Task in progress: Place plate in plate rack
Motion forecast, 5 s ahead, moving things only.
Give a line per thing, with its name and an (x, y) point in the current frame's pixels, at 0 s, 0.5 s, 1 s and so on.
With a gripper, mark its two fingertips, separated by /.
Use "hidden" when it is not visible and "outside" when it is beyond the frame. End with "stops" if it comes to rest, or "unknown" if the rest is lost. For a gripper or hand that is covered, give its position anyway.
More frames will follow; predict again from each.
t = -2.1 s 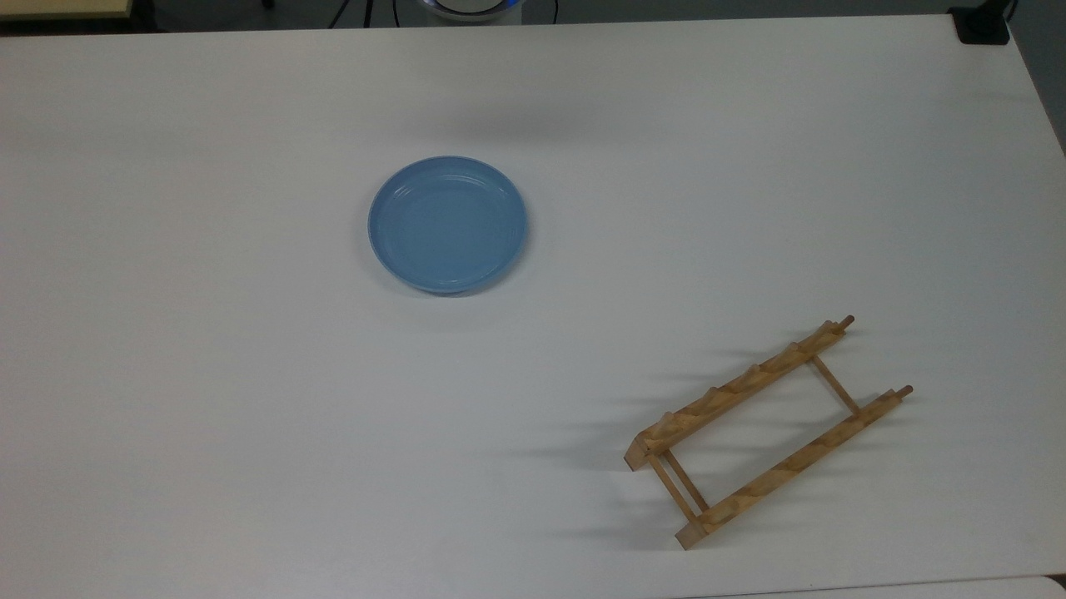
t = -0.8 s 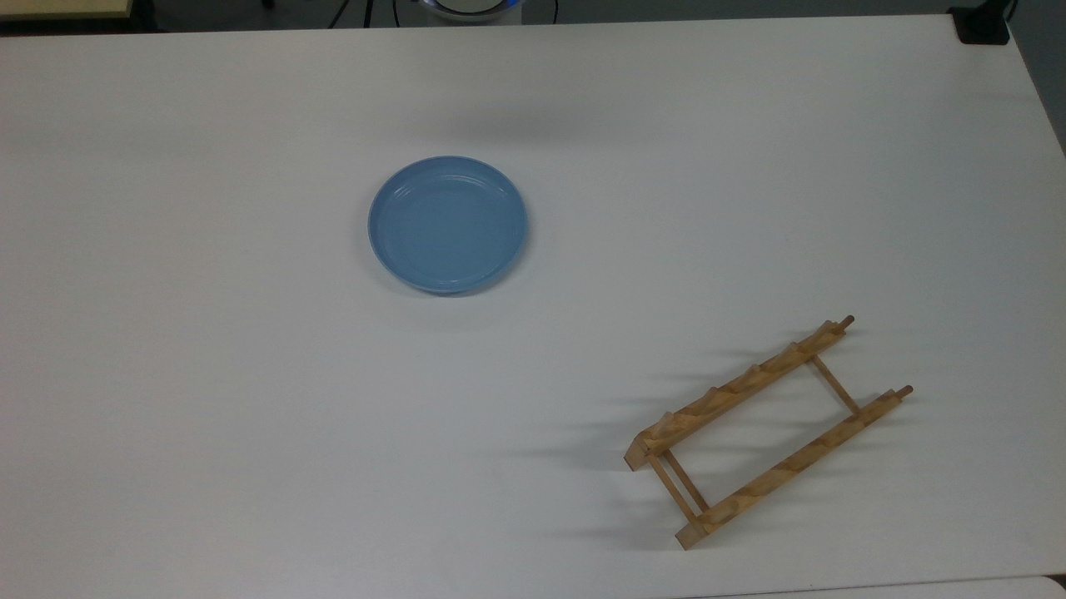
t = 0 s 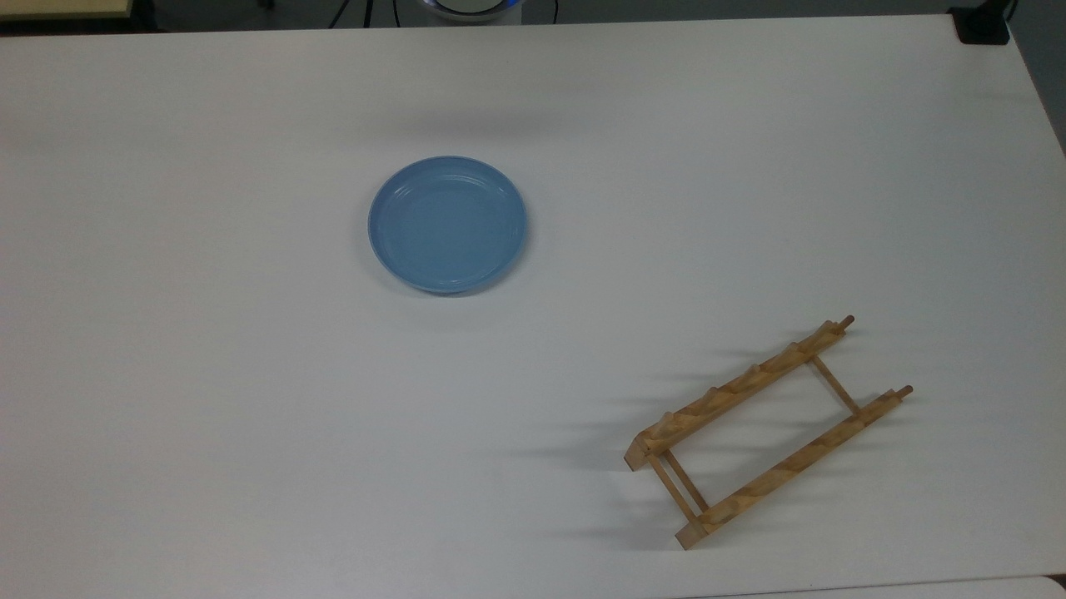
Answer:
blue plate: (448, 226) (448, 226) (448, 226) (448, 226) (447, 226) (441, 239) (435, 256) (434, 252) (441, 240) (510, 239) (565, 287)
gripper: (263, 3)/outside (220, 57)/(308, 45) (270, 137)/(339, 140) (320, 199)/(379, 209) (349, 224)/(387, 231) (362, 232)/(365, 232) (358, 233)/(361, 233) (344, 229)/(347, 229) (341, 207)/(344, 208) (398, 181)/(402, 182) (465, 211)/(469, 213)

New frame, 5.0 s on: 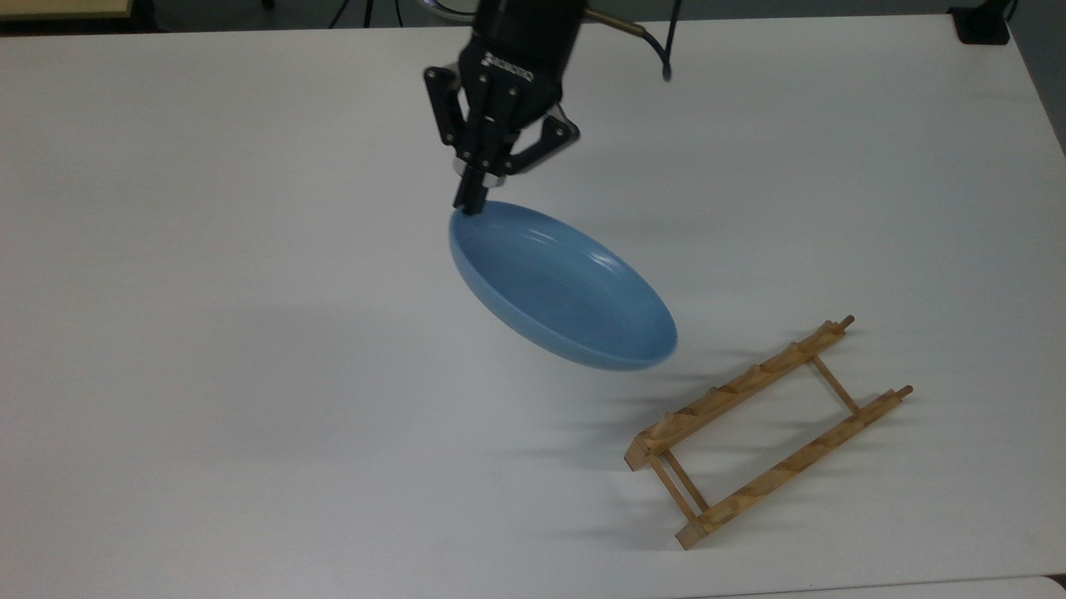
blue plate: (563, 286) (640, 328) (684, 364) (716, 371) (721, 389) (727, 394) (720, 391) (726, 398) (727, 406) (746, 399) (761, 373)
gripper: (464, 210)/(468, 212) (539, 249)/(543, 250) (576, 283)/(580, 285) (612, 288)/(616, 290) (621, 310)/(625, 312) (630, 316)/(634, 318) (626, 311)/(630, 313) (633, 323)/(637, 325) (635, 331)/(638, 334) (651, 327)/(655, 329) (663, 305)/(666, 307)

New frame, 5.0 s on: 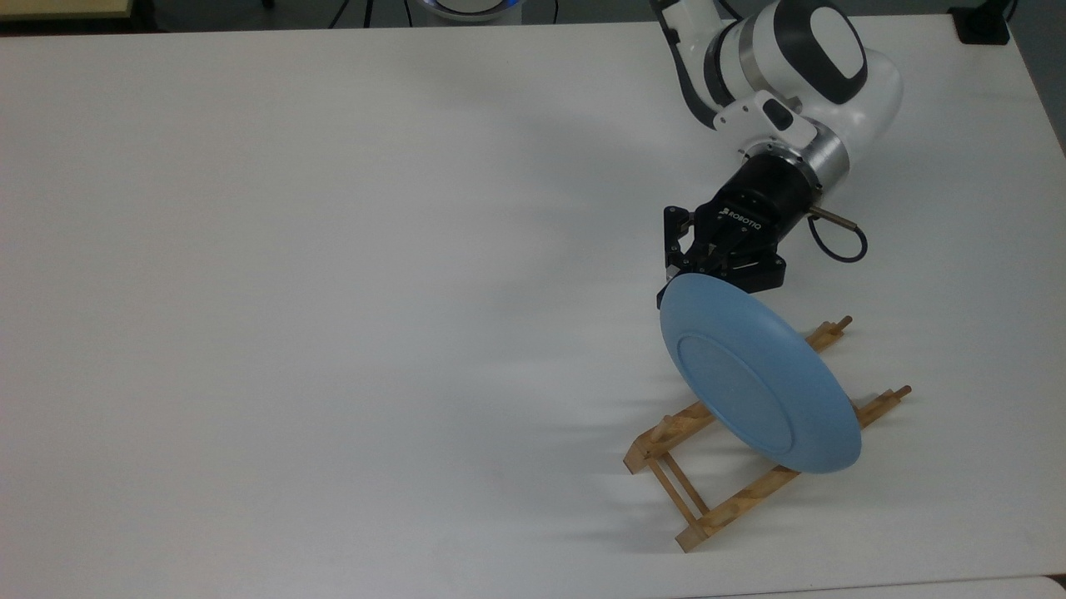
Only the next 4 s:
blue plate: (761, 373) (740, 392) (722, 407) (716, 439) (726, 451) stops
gripper: (663, 305)/(666, 307) (651, 320)/(654, 322) (636, 332)/(645, 338) (619, 319)/(666, 351) (622, 292)/(697, 337) (619, 217)/(691, 258) (557, 140)/(613, 198) (498, 62)/(563, 122) (404, 29)/(491, 67)

